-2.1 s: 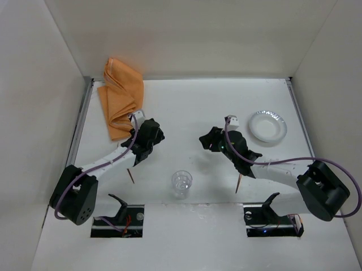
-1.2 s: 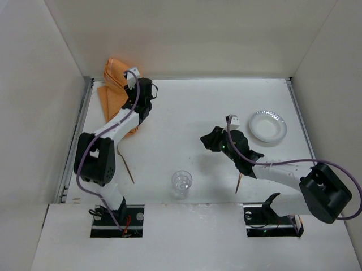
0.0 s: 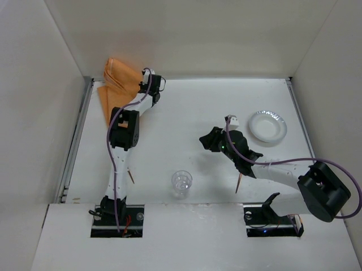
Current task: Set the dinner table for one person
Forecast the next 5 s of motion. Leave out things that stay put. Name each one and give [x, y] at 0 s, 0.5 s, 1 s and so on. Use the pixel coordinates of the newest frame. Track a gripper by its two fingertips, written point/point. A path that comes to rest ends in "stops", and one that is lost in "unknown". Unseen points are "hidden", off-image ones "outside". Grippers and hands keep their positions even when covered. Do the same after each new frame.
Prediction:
orange cloth placemat: [120, 99] [120, 99] [120, 99] [120, 99] [120, 99] [120, 99] [125, 99] [144, 101] [162, 105] stops
robot's left gripper: [144, 98]/[146, 97] [139, 97]/[146, 97] [148, 99]/[149, 99] [161, 97]/[168, 97] [138, 98]/[145, 98] [140, 101]/[146, 101] [142, 101]/[143, 101] [167, 103]/[169, 103] [181, 107]/[188, 106] [160, 93]/[169, 89] [135, 140]/[143, 133]
robot's right gripper: [200, 138]/[205, 138] [200, 138]/[205, 139] [200, 138]/[205, 139] [199, 138]/[206, 139] [199, 138]/[206, 139] [199, 138]/[206, 138] [199, 138]/[206, 138] [199, 138]/[206, 138] [203, 137]/[204, 137] [195, 135]/[199, 135] [180, 116]/[186, 118]

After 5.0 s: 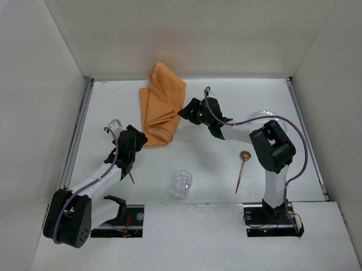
orange cloth placemat: [162, 105] [162, 105] [162, 105] [163, 105] [170, 108] [186, 116] [188, 119] stops
robot's left gripper: [135, 141]/[143, 134] [140, 149]/[148, 143] [141, 149]/[148, 144] [143, 148]/[147, 145] [142, 147]/[144, 146] [141, 147]/[142, 145] [133, 144]/[135, 142] [142, 140]/[148, 136] [147, 138]/[153, 133] [144, 142]/[150, 137] [136, 143]/[142, 137]
robot's right gripper: [178, 113]/[184, 116] [170, 112]/[178, 115] [169, 115]/[172, 116] [166, 116]/[166, 116] [185, 109]/[185, 109] [224, 128]/[224, 128] [227, 131]/[228, 132] [228, 129]/[230, 131] [220, 130]/[227, 132] [213, 144]/[213, 144] [213, 140]/[213, 140]

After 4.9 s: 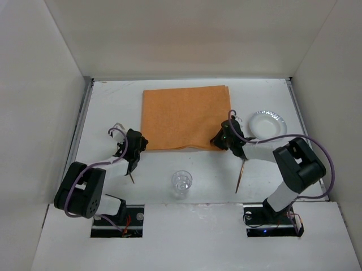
white plate: [268, 126] [268, 126] [268, 126] [268, 126] [268, 126] [268, 126] [267, 127] [267, 128] [234, 103] [187, 112] [186, 113]
robot's left gripper: [138, 143]/[143, 137] [137, 140]/[142, 134] [148, 142]/[154, 137] [146, 139]/[153, 133] stops
robot's right gripper: [211, 140]/[211, 140] [214, 141]/[214, 141] [198, 141]/[198, 141] [200, 132]/[206, 134] [268, 125]/[273, 133] [277, 137]/[280, 147] [272, 135]/[273, 140] [271, 138]/[271, 139] [246, 112]/[246, 113] [198, 114]/[198, 115] [196, 116]/[196, 117]

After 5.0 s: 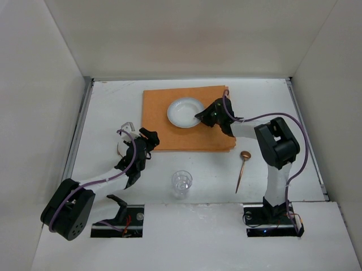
clear drinking glass: [182, 182] [182, 182] [182, 182] [182, 182] [181, 181] [183, 160] [207, 93] [219, 91] [218, 94] stops
robot's right gripper: [196, 116]/[196, 117] [195, 116]/[200, 121] [206, 135]/[206, 135] [185, 167]/[193, 163] [187, 174]/[190, 171] [185, 157]/[185, 157] [220, 84]/[220, 84] [227, 88]/[227, 88] [228, 91]/[228, 91] [225, 88]/[231, 90] [250, 128]/[250, 128]

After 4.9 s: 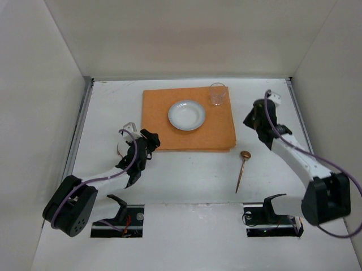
copper spoon: [242, 169] [242, 169] [240, 169] [239, 167] [227, 141] [213, 121] [216, 126] stops
robot's left gripper: [148, 138]/[156, 134] [150, 140]/[158, 135] [149, 139]/[158, 134] [148, 139]/[157, 134] [148, 138]/[156, 134] [148, 138]/[156, 134] [148, 139]/[156, 134] [148, 139]/[156, 134] [146, 140]/[155, 134] [128, 143]/[139, 136] [123, 163]/[129, 159]
robot's right gripper: [247, 117]/[247, 117] [245, 159]/[248, 161] [239, 169]/[240, 169] [239, 168]/[239, 168] [227, 141]/[227, 141] [214, 121]/[214, 121] [216, 127]/[216, 127] [216, 128]/[217, 128] [216, 124]/[224, 125] [217, 135]/[217, 135] [212, 136]/[212, 136]

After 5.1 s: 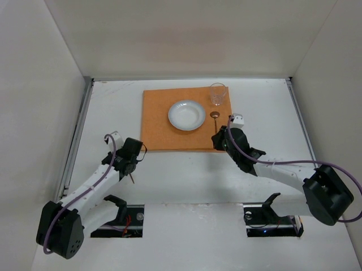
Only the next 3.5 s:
copper fork: [124, 162] [125, 161] [126, 161] [149, 132] [155, 123] stops
robot's left gripper: [123, 164]/[128, 161] [123, 168]/[128, 165] [126, 166]/[128, 165] [150, 129]/[152, 129] [155, 126]/[157, 126] [155, 127]/[158, 127] [151, 125]/[159, 125] [129, 131]/[142, 126]
robot's right gripper: [212, 137]/[212, 137] [211, 137]/[211, 137] [212, 136]/[212, 136] [213, 136]/[213, 136] [213, 136]/[213, 136] [213, 136]/[213, 136] [211, 136]/[215, 136] [213, 134]/[222, 136]

